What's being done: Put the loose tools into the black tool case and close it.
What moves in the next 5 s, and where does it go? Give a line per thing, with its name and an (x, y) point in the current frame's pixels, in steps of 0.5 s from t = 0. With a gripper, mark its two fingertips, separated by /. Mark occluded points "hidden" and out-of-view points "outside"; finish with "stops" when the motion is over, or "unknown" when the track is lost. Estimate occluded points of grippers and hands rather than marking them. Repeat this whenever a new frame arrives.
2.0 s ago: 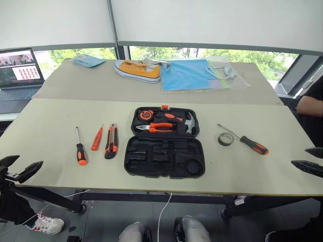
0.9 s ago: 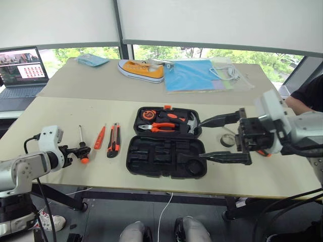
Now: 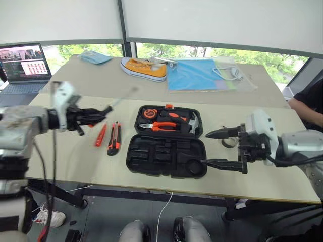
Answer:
black and orange flathead screwdriver: (108, 110) (161, 135) (159, 139) (159, 138) (159, 139) (158, 139) stops
black and orange Phillips screwdriver: (245, 140) (245, 140) (245, 140) (245, 140) (245, 140) (245, 140) (242, 138) (242, 135) (169, 140) (165, 142) (165, 144)
left gripper: (104, 112)/(106, 117) (153, 132)/(151, 137) (150, 136)/(148, 142) (160, 135)/(159, 139) (160, 136)/(159, 140) (155, 108)/(152, 126) (165, 120)/(163, 144) (155, 121)/(152, 145) (135, 131)/(135, 153) (136, 128)/(137, 150) (137, 128)/(138, 149)
right gripper: (204, 136)/(200, 161) (212, 138)/(205, 163) (216, 136)/(207, 162) (212, 139)/(204, 164) (215, 144)/(206, 167) (269, 142)/(252, 155) (258, 140)/(247, 147) (255, 140)/(249, 145) (186, 139)/(186, 147) (181, 138)/(182, 148) (175, 134)/(176, 152)

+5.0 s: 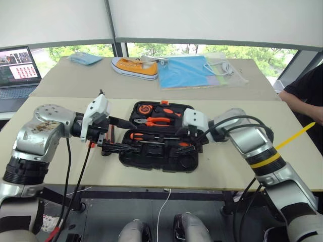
left gripper: (137, 128)/(138, 149) (137, 125)/(138, 147) (136, 125)/(136, 146) (136, 124)/(136, 146) (135, 123)/(136, 145) (135, 123)/(135, 145) (134, 124)/(135, 146) (134, 125)/(134, 146) (123, 127)/(127, 147) (80, 139)/(97, 148) (70, 144)/(86, 146)
right gripper: (175, 134)/(176, 152) (166, 136)/(166, 139) (164, 139)/(164, 142) (165, 142)/(165, 145) (163, 144)/(163, 147) (161, 142)/(161, 145) (159, 139)/(159, 142) (160, 140)/(160, 143) (163, 137)/(162, 143) (170, 121)/(166, 141) (174, 130)/(170, 154)

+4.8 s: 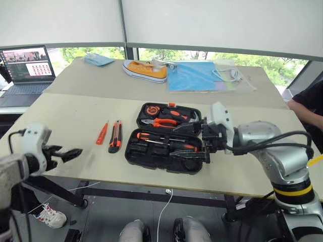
orange voltage tester pen: (97, 138) (92, 136) (106, 133) (136, 137) (144, 146) (145, 146) stops
left gripper: (63, 147)/(83, 150) (79, 138)/(90, 140) (105, 131)/(108, 134) (135, 134)/(133, 140) (144, 143)/(142, 147) (147, 139)/(145, 143) (147, 142)/(145, 145) (148, 141)/(146, 144) (150, 142)/(148, 145) (122, 141)/(128, 147) (94, 141)/(107, 149)
right gripper: (172, 131)/(169, 154) (177, 130)/(172, 154) (184, 135)/(177, 159) (193, 144)/(184, 167) (196, 145)/(184, 167) (193, 145)/(183, 168) (191, 145)/(182, 167) (191, 144)/(182, 167) (191, 144)/(181, 166) (188, 141)/(179, 163) (184, 139)/(176, 160)

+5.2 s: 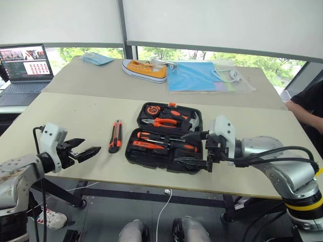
orange and black utility knife: (112, 141) (112, 139) (108, 133) (135, 148) (152, 157) (153, 158) stops
left gripper: (85, 140)/(101, 147) (108, 136)/(123, 139) (106, 135)/(115, 135) (130, 145)/(131, 152) (143, 151)/(141, 162) (141, 152)/(139, 158) (139, 152)/(137, 155) (148, 152)/(146, 155) (156, 150)/(154, 153) (156, 150)/(154, 155) (157, 142)/(153, 154)
right gripper: (181, 138)/(174, 159) (178, 141)/(171, 162) (183, 141)/(175, 163) (188, 148)/(179, 170) (192, 151)/(182, 174) (193, 150)/(182, 172) (193, 148)/(183, 170) (193, 149)/(182, 170) (194, 150)/(183, 172) (198, 149)/(188, 169) (204, 145)/(198, 158)

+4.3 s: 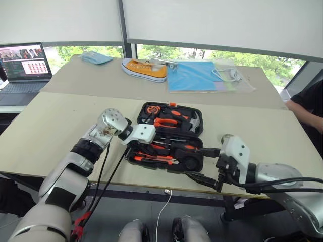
black tool case: (164, 138) (164, 138) (164, 138) (164, 138) (164, 138) (164, 138) (164, 139) (165, 147) (167, 151) stops
black and orange flathead screwdriver: (158, 138) (158, 138) (158, 138) (158, 138) (158, 138) (158, 138) (158, 139) (158, 147) (159, 151) stops
black and orange Phillips screwdriver: (169, 145) (169, 145) (169, 145) (169, 145) (169, 145) (169, 145) (169, 146) (171, 154) (173, 159) stops
orange voltage tester pen: (147, 146) (147, 146) (147, 146) (147, 146) (147, 146) (147, 146) (147, 148) (147, 157) (149, 162) stops
orange and black utility knife: (155, 159) (155, 159) (154, 160) (153, 160) (153, 160) (153, 160) (153, 162) (154, 170) (156, 176) stops
black tape roll: (226, 139) (223, 139) (221, 139) (213, 143) (191, 158) (190, 163) (192, 165) (193, 173) (196, 178) stops
left gripper: (156, 153)/(154, 156) (156, 145)/(153, 154) (157, 137)/(152, 153) (157, 131)/(151, 153) (155, 134)/(150, 156) (139, 134)/(137, 150) (118, 138)/(119, 141) (124, 152)/(124, 155) (124, 154)/(125, 159) (134, 119)/(135, 122) (137, 123)/(136, 126)
right gripper: (195, 151)/(184, 173) (202, 147)/(194, 162) (209, 142)/(204, 151) (207, 143)/(204, 148) (187, 159)/(183, 169) (194, 155)/(193, 167) (209, 148)/(209, 150) (206, 158)/(206, 161) (215, 164)/(213, 169) (207, 126)/(195, 132) (196, 127)/(196, 130)

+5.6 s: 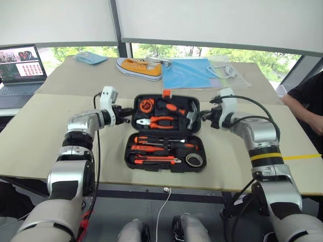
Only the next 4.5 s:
black tool case: (166, 133) (168, 116) (163, 133) (171, 137) (179, 138) (184, 138) (187, 140) (190, 145) (191, 147) (192, 149)
black and orange flathead screwdriver: (159, 140) (163, 122) hidden hidden hidden hidden hidden hidden hidden hidden
black and orange Phillips screwdriver: (171, 145) (173, 127) hidden hidden hidden hidden hidden hidden hidden hidden
orange voltage tester pen: (148, 149) (151, 130) (144, 132) hidden hidden hidden hidden hidden hidden hidden
orange and black utility knife: (156, 160) (157, 142) (150, 143) hidden hidden hidden hidden hidden hidden hidden
black tape roll: (194, 160) (191, 144) (183, 147) hidden hidden hidden hidden hidden hidden hidden
left gripper: (135, 110)/(134, 113) (132, 96)/(133, 99) (113, 111)/(121, 115) (139, 109)/(140, 112) (149, 117)/(149, 119) (148, 114)/(149, 116) (156, 116)/(156, 118) (163, 126)/(163, 128) (172, 132)/(171, 135) (180, 139)/(179, 141)
right gripper: (200, 112)/(201, 116) (209, 101)/(207, 105) (211, 128)/(203, 134) (196, 165)/(195, 168) (195, 162)/(195, 164) (207, 167)/(207, 169) (210, 163)/(209, 165) (210, 162)/(210, 164) (208, 165)/(208, 167) (206, 168)/(206, 170)

